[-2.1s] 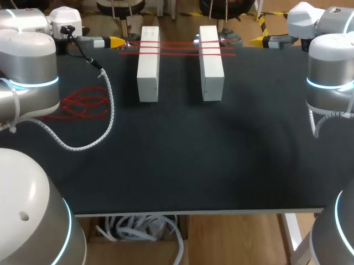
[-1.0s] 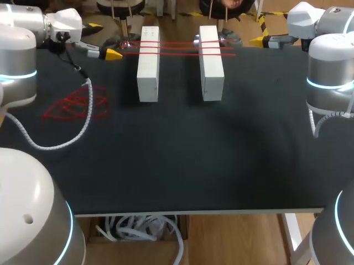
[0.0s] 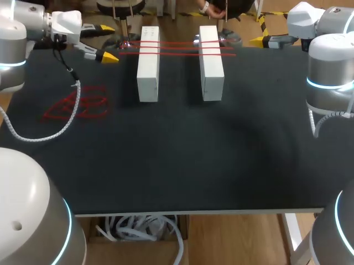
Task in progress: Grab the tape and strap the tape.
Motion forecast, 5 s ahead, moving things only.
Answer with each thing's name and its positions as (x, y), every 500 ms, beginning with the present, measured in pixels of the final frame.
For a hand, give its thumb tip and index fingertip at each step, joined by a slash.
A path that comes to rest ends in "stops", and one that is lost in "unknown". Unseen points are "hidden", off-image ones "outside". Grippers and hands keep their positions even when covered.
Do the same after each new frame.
red cable tie: (178, 54) (178, 54) (178, 54) (178, 54) (178, 54) (178, 55) (180, 54) (187, 55) (188, 52) (189, 50) (199, 42)
human hand: (225, 12)/(222, 17) (226, 8)/(224, 16) (229, 5)/(227, 12) (232, 2)/(231, 8) (233, 2)/(232, 8) (230, 5)/(229, 12) (232, 4)/(231, 10) (221, 14)/(218, 21) (204, 24)/(199, 29) (228, 6)/(224, 13) (225, 6)/(221, 13)
robot's left gripper: (114, 44) (115, 49) (115, 51) (118, 51) (118, 53) (118, 53) (121, 50) (129, 49) (132, 43) (133, 38) (139, 30)

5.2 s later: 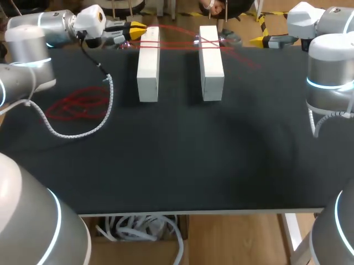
red cable tie: (202, 38) (213, 38) (214, 42) (213, 42) (212, 41) stops
robot's left gripper: (143, 28) (155, 26) (156, 34) (152, 36) stops
robot's right gripper: (269, 28) (269, 28) (269, 28) (269, 28) (273, 32) (276, 39) (272, 60) (271, 61) (264, 60) (263, 54) (268, 49)

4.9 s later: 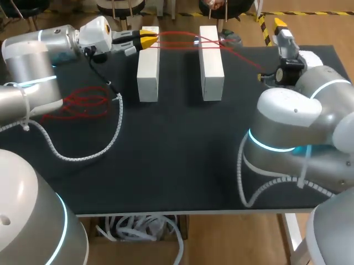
red cable tie: (211, 40) (211, 40) (211, 40) (211, 40) (211, 40) (214, 38) (217, 36) (217, 36) (217, 35) stops
human hand: (223, 2)/(220, 8) (225, 2)/(221, 8) (226, 2)/(222, 7) (227, 2)/(223, 7) (228, 4)/(224, 9) (230, 6)/(226, 11) (231, 6)/(227, 12) (230, 8)/(225, 14) (227, 11)/(223, 17) (224, 11)/(220, 17) (219, 12)/(216, 18)
robot's right gripper: (267, 49) (261, 53) (256, 47) (259, 43) (263, 39) (265, 39) (265, 39) (266, 41) (266, 41) (266, 43) (266, 45)

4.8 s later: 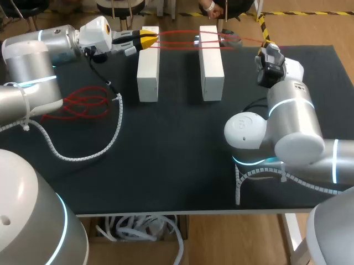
red cable tie: (220, 34) (220, 40) (219, 46) (219, 50) (219, 53) (219, 55) (219, 54) (220, 57) (222, 57) (227, 57) (225, 57)
human hand: (222, 11)/(219, 17) (215, 12)/(212, 19) (207, 13)/(204, 20) (210, 14)/(207, 19) (214, 14)/(211, 18) (214, 14)/(211, 18) (213, 14)/(210, 19) (211, 14)/(208, 20) (209, 15)/(206, 21) stops
robot's left gripper: (152, 36) (153, 36) (152, 36) (153, 39) (158, 33) (162, 32) (165, 26) (172, 27) stops
robot's right gripper: (266, 44) (268, 46) (263, 43) (263, 42) (263, 42) (263, 42) (263, 42) (263, 42) (263, 42) (272, 48) (267, 42)

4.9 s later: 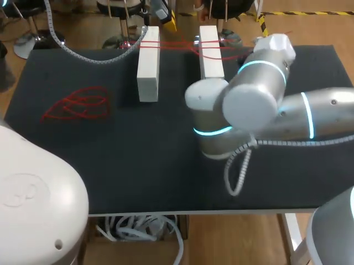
red cable tie: (225, 57) (224, 58) (223, 59) (224, 59) (223, 59) (219, 58) (215, 56) (211, 54) (209, 52) (211, 47) (211, 43)
robot's right gripper: (268, 43) (266, 39) (256, 42) (255, 44) (245, 40) (238, 38) (235, 40) (226, 38) (218, 35) (220, 29) (222, 22)

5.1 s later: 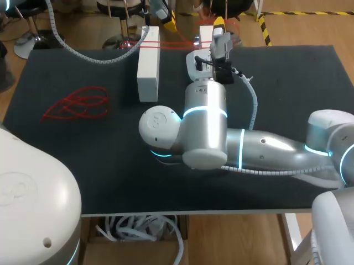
red cable tie: (211, 43) (207, 42) (203, 42) (201, 41) (200, 42) (201, 42) (202, 42) (201, 41) (199, 41) (197, 40) (196, 40)
robot's right gripper: (221, 22) (214, 24) (206, 24) (201, 26) (199, 27) (200, 27) (202, 26) (201, 26) (199, 27) (196, 28) (189, 28)

